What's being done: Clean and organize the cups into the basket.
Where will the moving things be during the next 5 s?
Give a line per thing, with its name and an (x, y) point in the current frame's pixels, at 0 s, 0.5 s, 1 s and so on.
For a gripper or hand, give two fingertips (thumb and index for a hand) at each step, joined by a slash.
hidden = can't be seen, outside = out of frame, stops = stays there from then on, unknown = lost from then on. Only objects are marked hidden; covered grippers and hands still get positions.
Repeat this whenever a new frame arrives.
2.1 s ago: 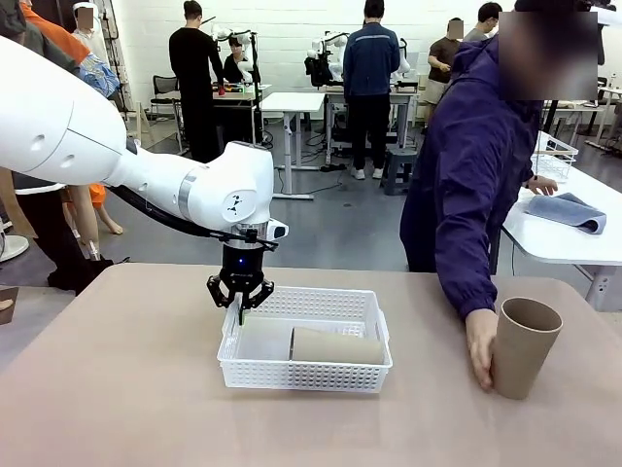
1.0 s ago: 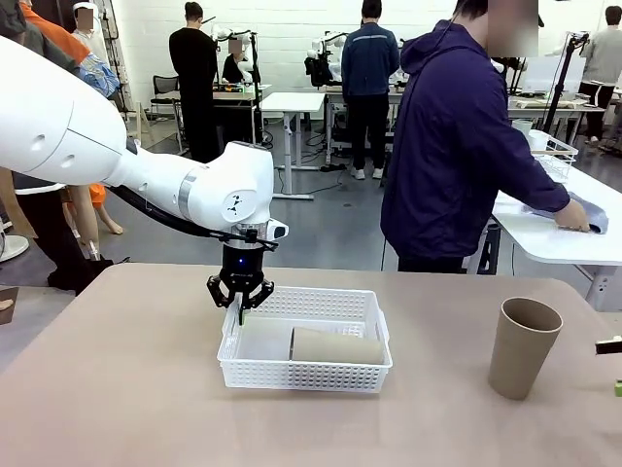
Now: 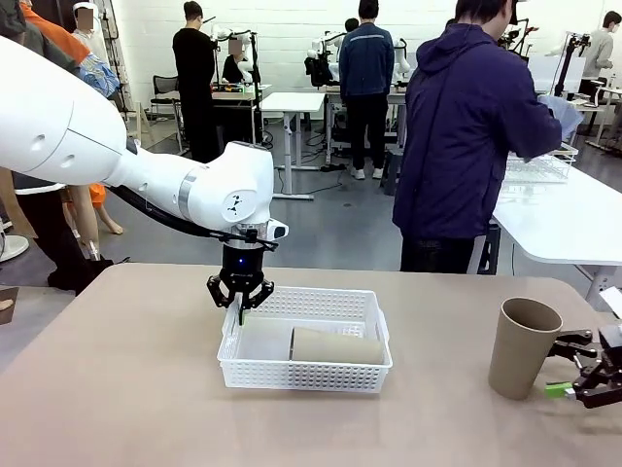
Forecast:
beige cup: (524, 347) (521, 348) (519, 348) (522, 307) (529, 238) (531, 214) (436, 213) (376, 242) (343, 282) (332, 285) (328, 293)
blue towel: (554, 120) (554, 125) (555, 133) (544, 156) (546, 155) (549, 149) (553, 153) (552, 160) (546, 168) (531, 172) (522, 180)
robot's right gripper: (530, 356)/(544, 391) (504, 351)/(519, 386) (494, 353)/(501, 371) (495, 328)/(506, 355) (499, 227)/(508, 249) (500, 225)/(509, 248) (447, 211)/(455, 236) (366, 274)/(372, 296) (349, 292)/(356, 312) (337, 294)/(345, 312) (334, 302)/(340, 320)

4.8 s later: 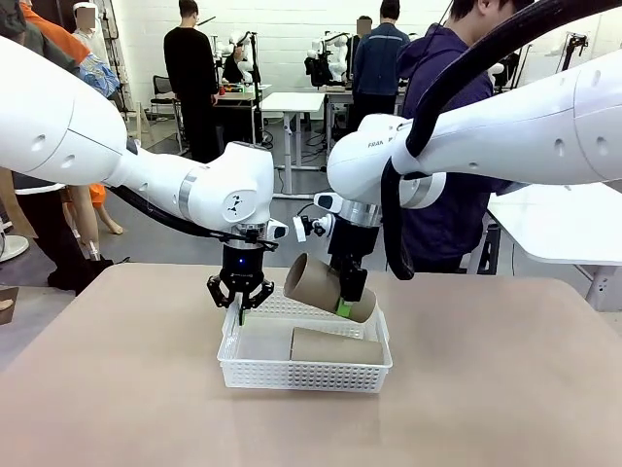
beige cup: (328, 288) (329, 301) (330, 305) (328, 321) stops
mint green cup: hidden hidden hidden hidden hidden (552, 136) hidden hidden (552, 135) (543, 151) (539, 184)
blue towel: (520, 175) (525, 187) hidden (531, 189) (536, 177) (538, 163) (548, 155) (550, 159) (538, 176) (542, 197) (544, 209)
hand on the left: outside outside outside outside (540, 162)/(548, 170) (540, 158)/(551, 163) (537, 150)/(551, 155) (536, 150)/(551, 159) (540, 162)/(553, 178) (546, 167)/(549, 179) (543, 192)/(545, 203)
hand on the right: outside outside outside outside outside outside outside outside (538, 128)/(545, 115) (528, 143)/(537, 131) (526, 164)/(539, 157)
robot's right gripper: (334, 296)/(341, 315) (335, 308)/(341, 326) (336, 311)/(343, 329) (335, 305)/(344, 327) (336, 256)/(346, 280) (475, 220)/(494, 256) (605, 267)/outside (605, 284)/outside stops

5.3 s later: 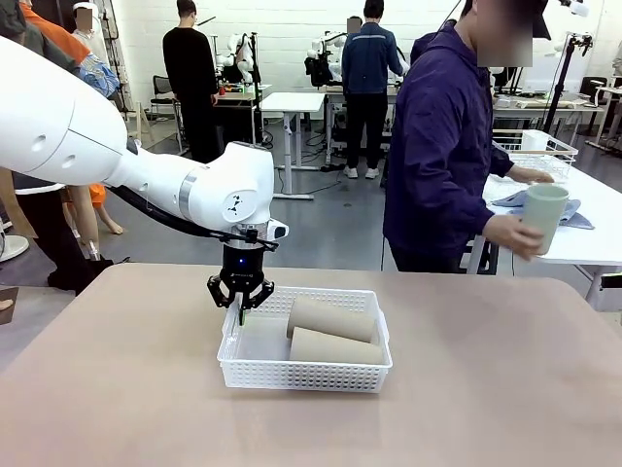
mint green cup: (541, 218) (528, 276) (515, 334) (510, 357) stops
blue towel: (544, 209) (544, 209) (544, 209) (544, 209) (544, 209) (571, 177) (579, 176) (552, 212) (538, 213) stops
hand on the left: (534, 226)/(542, 238) (519, 257)/(514, 278) (504, 289)/(485, 318) (511, 263)/(497, 287) (535, 199)/(536, 209) outside outside (569, 208)/(569, 219) (577, 212)/(576, 223) (546, 190)/(546, 199) (538, 184)/(531, 194)
hand on the right: (532, 182)/(551, 182) (529, 185)/(547, 185) (526, 188)/(542, 188) outside outside outside (544, 128)/(550, 122) (507, 169)/(511, 162) outside outside outside
robot's right gripper: (603, 283)/outside (603, 283)/outside (603, 283)/outside (599, 323)/outside (591, 367)/(615, 403) (590, 367)/(613, 403) (560, 354)/(577, 388) (526, 362)/(546, 397) (500, 365)/(521, 400) (483, 362)/(505, 397) (477, 372)/(485, 386)

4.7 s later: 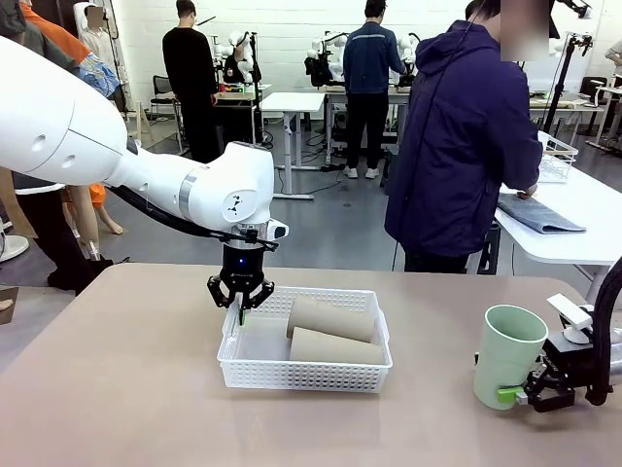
mint green cup: (508, 356) (506, 353) (514, 278) (515, 236) (514, 230) (421, 243) (345, 264) (331, 291) (333, 302) (334, 311) (331, 311)
hand on the left: (531, 190)/(524, 197) (542, 181)/(536, 192) (572, 215)/(575, 225) (556, 222)/(566, 229) (561, 207)/(573, 209) (557, 216)/(570, 222) (558, 225)/(573, 235) (569, 227)/(587, 236) stops
robot's right gripper: (477, 367)/(490, 390) (476, 363)/(492, 392) (491, 301)/(496, 321) (491, 250)/(493, 268) (492, 251)/(494, 269) (420, 240)/(425, 264) (356, 290)/(359, 314) (345, 308)/(349, 330) (348, 320)/(352, 343) (350, 318)/(355, 343) (363, 282)/(366, 307)

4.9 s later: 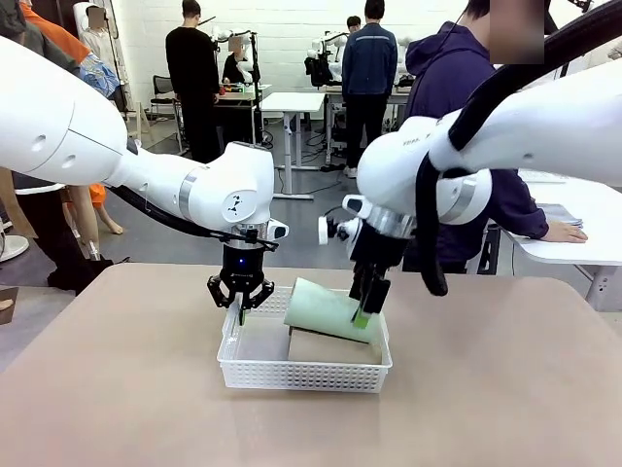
robot's right gripper: (355, 297)/(359, 322) (428, 237)/(435, 265) (554, 257)/(574, 297) (576, 296)/(591, 324) (572, 293)/(586, 319) (573, 294)/(587, 320) (572, 294)/(587, 320) (572, 294)/(587, 320) (574, 293)/(597, 300) (608, 290)/outside outside

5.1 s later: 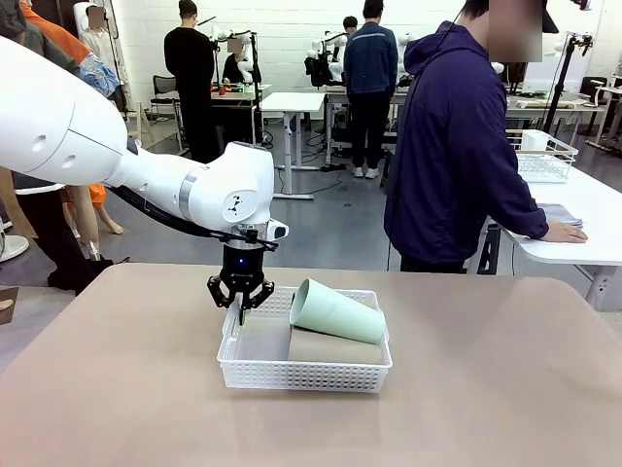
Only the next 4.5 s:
white plastic basket: (304, 341) (304, 341) (304, 341) (304, 341) (269, 336) (187, 324) (136, 320) (122, 325) (122, 330) (122, 331)
beige cup: (333, 352) (333, 352) (333, 352) (333, 352) (297, 348) (216, 338) (166, 334) (149, 337) (145, 339) (144, 340)
beige cup: (330, 322) (330, 322) (330, 322) (330, 322) (330, 322) hidden hidden (161, 307) stops
mint green cup: (335, 312) (335, 312) (335, 312) (335, 312) (304, 309) (227, 301) (178, 297) (161, 299) stops
robot's left gripper: (240, 323)/(238, 322) (240, 323)/(238, 322) (240, 323)/(238, 322) (240, 323)/(238, 322) (216, 314)/(213, 314) (125, 301)/(122, 300) (78, 303)/(74, 302) (85, 306)/(58, 301) (91, 304)/(49, 297) (91, 303)/(48, 295)

